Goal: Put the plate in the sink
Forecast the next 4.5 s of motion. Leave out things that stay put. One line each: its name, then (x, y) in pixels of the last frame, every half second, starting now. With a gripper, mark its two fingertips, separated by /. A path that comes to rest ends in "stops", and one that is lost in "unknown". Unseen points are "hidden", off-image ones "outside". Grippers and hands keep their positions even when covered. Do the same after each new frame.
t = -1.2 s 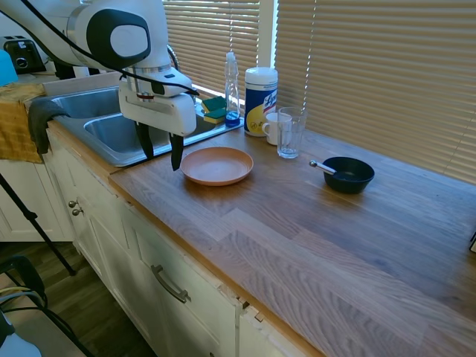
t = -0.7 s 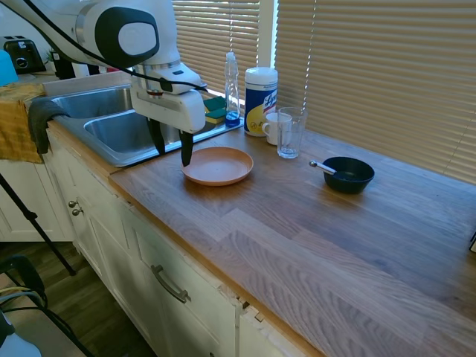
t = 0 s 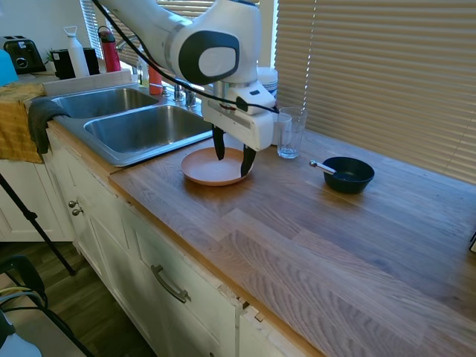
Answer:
orange plate: (217, 166) (217, 166) (213, 165) (209, 163) (208, 162) (203, 154) (171, 118) (137, 110) (137, 139) hidden
gripper: (245, 173)/(224, 158) (246, 182)/(225, 164) (238, 179)/(219, 161) (235, 178)/(225, 169) (232, 176)/(231, 174) (229, 165)/(229, 165) (206, 126)/(206, 126) (159, 107)/(159, 107) (154, 133)/(154, 133) (159, 146)/(159, 146)

